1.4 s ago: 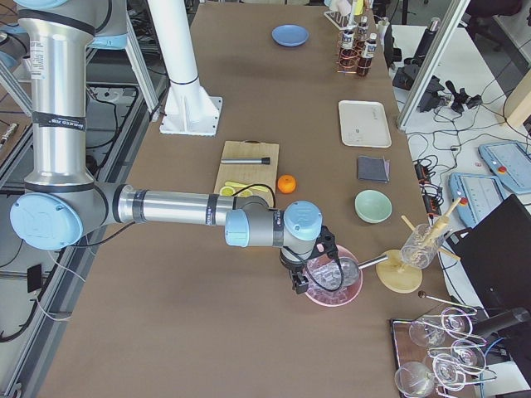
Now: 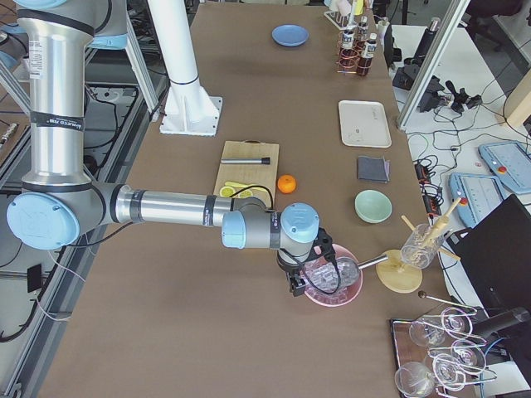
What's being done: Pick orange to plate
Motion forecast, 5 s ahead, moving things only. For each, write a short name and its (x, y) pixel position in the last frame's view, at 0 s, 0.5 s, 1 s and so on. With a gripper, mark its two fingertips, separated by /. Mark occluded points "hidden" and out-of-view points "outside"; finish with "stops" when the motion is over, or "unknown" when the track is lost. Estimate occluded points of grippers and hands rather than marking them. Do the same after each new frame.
robot's left gripper: outside outside outside outside outside outside (293, 2)/(290, 7) (295, 9)/(292, 14) (295, 18)/(293, 24) (296, 23)/(294, 28) (298, 27)/(295, 32)
robot's right gripper: (283, 261)/(293, 289) (282, 261)/(293, 289) (284, 259)/(295, 287) (285, 258)/(296, 285) (287, 249)/(298, 276) (290, 229)/(301, 254) (295, 215)/(304, 239) (292, 212)/(301, 237) stops

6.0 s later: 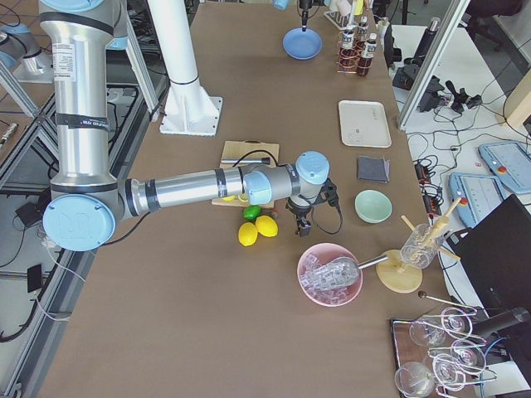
blue plate: (302, 43) (297, 65) (292, 87) (289, 102) (287, 112) (285, 118) stops
orange fruit: hidden hidden hidden hidden hidden (286, 184) (286, 184) (286, 184) (286, 184) (286, 184) (286, 173)
robot's left gripper: (303, 32)/(303, 33) (301, 40)/(301, 40) (291, 70)/(291, 70) (282, 95)/(282, 96) (280, 99)/(280, 100) (281, 96)/(282, 99) (289, 82)/(291, 86) (292, 75)/(295, 79) (291, 73)/(294, 77) stops
robot's right gripper: (289, 208)/(298, 232) (288, 208)/(297, 231) (289, 207)/(298, 230) (292, 203)/(301, 226) (294, 197)/(304, 219) (298, 177)/(306, 198) (296, 159)/(302, 178) (291, 166)/(297, 183) (286, 171)/(292, 187) (284, 173)/(290, 189) (284, 177)/(289, 191)

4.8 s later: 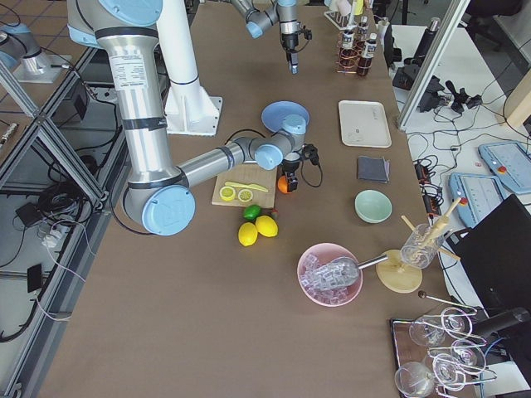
orange fruit: (286, 184) (285, 157) (283, 131) (282, 112) (282, 113) stops
robot's left gripper: (290, 71)/(294, 75) (291, 70)/(294, 74) (297, 58)/(301, 62) (303, 45)/(305, 50) (304, 43)/(306, 48) (304, 43)/(306, 48) (304, 43)/(306, 48) (309, 32)/(310, 37) (314, 1)/(311, 9) outside outside/(294, 1)
robot's right gripper: (284, 176)/(289, 191) (286, 171)/(291, 184) (287, 129)/(289, 141) (281, 105)/(282, 116) (282, 108)/(283, 119) (281, 110)/(282, 121) (282, 107)/(283, 121) (295, 109)/(296, 124) (315, 155)/(320, 174) (311, 235)/(321, 261) (303, 262)/(312, 291)

